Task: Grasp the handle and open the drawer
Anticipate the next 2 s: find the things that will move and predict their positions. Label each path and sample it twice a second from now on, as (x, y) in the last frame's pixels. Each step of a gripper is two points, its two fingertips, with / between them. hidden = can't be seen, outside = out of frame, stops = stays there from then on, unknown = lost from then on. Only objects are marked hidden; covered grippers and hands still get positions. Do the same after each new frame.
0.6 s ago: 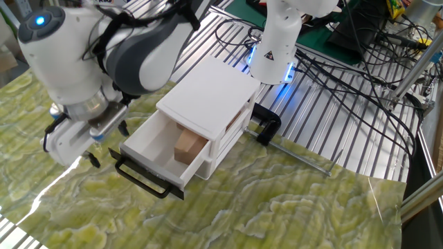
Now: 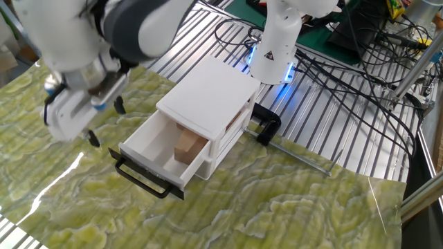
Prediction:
gripper: (120, 118)/(98, 146) (120, 106)/(103, 136) (124, 101)/(115, 132) (127, 98)/(126, 130) (132, 96)/(137, 127)

